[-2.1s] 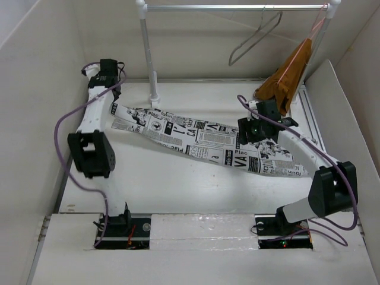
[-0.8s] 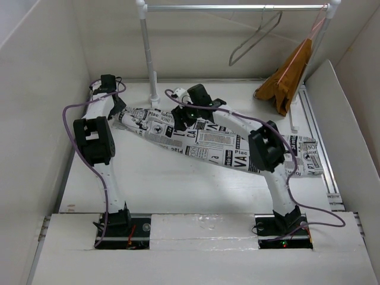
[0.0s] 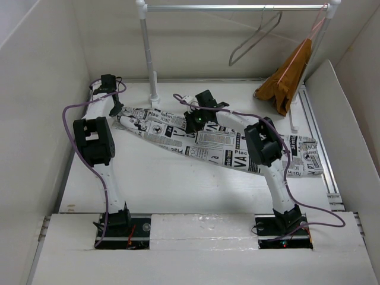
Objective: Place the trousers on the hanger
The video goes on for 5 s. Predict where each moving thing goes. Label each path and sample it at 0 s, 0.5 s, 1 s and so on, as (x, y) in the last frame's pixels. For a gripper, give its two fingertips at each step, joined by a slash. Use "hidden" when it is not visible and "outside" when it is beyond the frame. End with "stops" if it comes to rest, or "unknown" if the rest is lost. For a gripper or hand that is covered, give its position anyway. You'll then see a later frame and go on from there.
newspaper-print trousers: (213, 142) (213, 141) (213, 138) (215, 138) (215, 138) (213, 141) (208, 144) (207, 144) (206, 145) stops
robot's left gripper: (114, 115)/(115, 114) (108, 117)/(109, 116) (114, 104)/(115, 103) (105, 107)/(118, 101) (110, 125)/(122, 116) (116, 124)/(117, 123) (95, 145)/(96, 144) (100, 142)/(101, 141) (95, 144)/(96, 143) (91, 151)/(92, 150) (77, 140)/(89, 126)
robot's right gripper: (186, 132)/(186, 132) (196, 120)/(196, 120) (197, 115)/(197, 115) (205, 108)/(211, 106) (212, 113)/(212, 113) (234, 129)/(241, 128) (274, 131)/(284, 134) (289, 126)/(299, 129) (296, 130)/(296, 130) (308, 129)/(308, 129) (302, 124)/(313, 130)

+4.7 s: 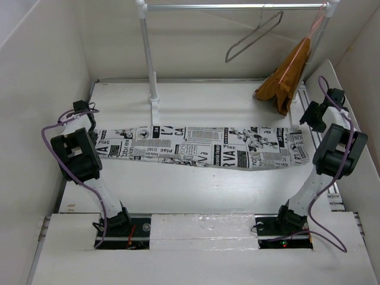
newspaper-print trousers: (205, 147) (205, 147) (205, 147) (212, 143) (235, 145) (230, 144) (199, 141) (180, 142) (180, 142) (179, 142) (179, 146)
robot's left gripper: (87, 151)/(90, 148) (105, 116)/(107, 114) (180, 138)/(181, 137) (184, 151)/(186, 151) (224, 156)/(225, 157) (204, 147)/(205, 147) (129, 101)/(130, 100) (135, 123)/(138, 121) (126, 144)/(132, 137) (129, 131)/(129, 129) (126, 157)/(127, 155)
robot's right gripper: (302, 124)/(312, 130) (301, 146)/(311, 155) (297, 150)/(297, 150) (299, 122)/(299, 122) (326, 102)/(326, 102) (258, 97)/(258, 97) (145, 104)/(154, 100) (187, 131)/(187, 131) (200, 152)/(207, 147) (214, 150)/(222, 146) (230, 153)/(232, 152)

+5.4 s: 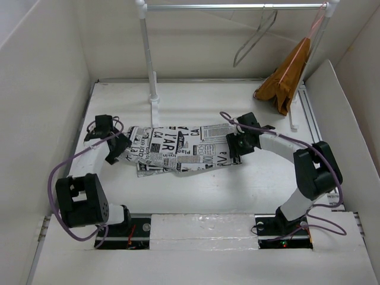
grey clothes hanger: (257, 36) (258, 36) (257, 36) (256, 36) (251, 38) (255, 39) (259, 39) (258, 45) (247, 72) (232, 101) (237, 107)
robot's left gripper: (118, 159)/(129, 148) (163, 106)/(164, 105) (177, 112)/(182, 111) (179, 119)/(184, 118) (179, 118)/(184, 118) (179, 118)/(184, 117) (186, 92)/(194, 91) (197, 76)/(207, 74) (222, 84)/(234, 82) (225, 97)/(234, 96) (229, 98)/(235, 97)
robot's right gripper: (231, 157)/(239, 154) (241, 82)/(241, 82) (246, 38)/(255, 42) (236, 36)/(240, 40) (229, 35)/(233, 42) (228, 38)/(229, 39) (230, 51)/(230, 51) (232, 60)/(232, 61) (223, 90)/(223, 90) (211, 121)/(211, 121) (214, 124)/(214, 124)

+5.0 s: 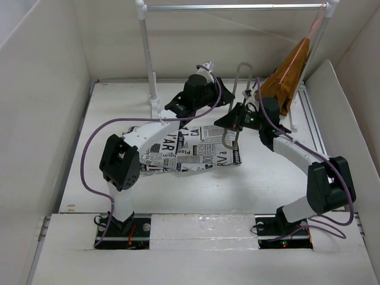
grey clothes hanger: (237, 106) (241, 128) (254, 139) (255, 143) (255, 145) (255, 148) (255, 145) (254, 141) (253, 130) (236, 137) (234, 144)
robot's left gripper: (229, 97)/(234, 96) (231, 115)/(236, 113) (232, 130)/(233, 130) (230, 149)/(242, 142) (239, 149)/(247, 141) (251, 139)/(254, 135) (247, 146)/(253, 140) (247, 145)/(252, 141) (250, 139)/(251, 138) (230, 144)/(231, 144) (231, 149)/(232, 149)
robot's right gripper: (214, 123)/(214, 123) (217, 132)/(222, 135) (234, 152)/(240, 152) (236, 158)/(241, 157) (232, 161)/(237, 160) (236, 158)/(240, 158) (241, 155)/(245, 155) (234, 152)/(239, 152) (233, 151)/(243, 150) (237, 138)/(250, 134) (246, 151)/(246, 151)

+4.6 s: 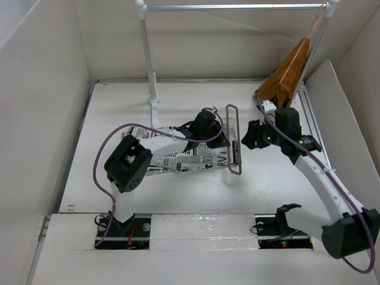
newspaper-print trousers: (180, 149) (180, 149) (180, 149) (180, 149) (186, 149) (204, 148) (205, 150) (208, 149) (213, 151) (212, 151) (206, 149)
grey clothes hanger: (232, 140) (235, 145) (233, 147) (232, 145) (231, 145) (226, 143) (221, 144) (218, 141) (211, 145) (209, 143) (212, 133)
robot's left gripper: (229, 145)/(230, 144) (231, 150)/(232, 149) (229, 151)/(230, 150) (229, 151)/(230, 150) (230, 149)/(231, 148) (224, 149)/(226, 148) (218, 150)/(220, 149) (213, 147)/(214, 146) (205, 151)/(207, 151) (203, 149)/(205, 149) (211, 137)/(213, 136)
robot's right gripper: (242, 140)/(250, 138) (243, 150)/(243, 150) (233, 147)/(239, 146) (233, 146)/(234, 146) (234, 142)/(234, 142) (258, 135)/(258, 135) (249, 152)/(257, 153) (261, 148)/(261, 148) (266, 148)/(266, 148) (266, 149)/(266, 149) (258, 148)/(267, 151)

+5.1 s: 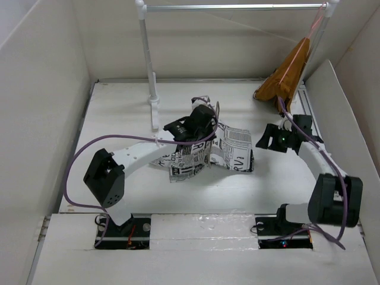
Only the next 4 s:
newspaper-print trousers: (205, 149) (212, 146) (213, 144) (211, 134) (225, 121) (236, 79) (264, 64) stops
grey clothes hanger: (213, 132) (226, 124) (226, 124) (224, 114) (234, 91) (249, 51) (276, 39) stops
robot's left gripper: (213, 133)/(215, 133) (224, 122)/(226, 122) (228, 125)/(229, 125) (226, 109)/(228, 109) (216, 67)/(231, 65) (188, 89)/(205, 86) (180, 119)/(197, 116) (183, 121)/(200, 119) (186, 104)/(208, 101)
robot's right gripper: (256, 145)/(267, 147) (225, 136)/(236, 133) (208, 145)/(216, 144) (209, 134)/(210, 133) (215, 103)/(216, 103) (232, 56)/(233, 57) (256, 40)/(257, 40) (260, 52)/(262, 53) (282, 40)/(294, 42)

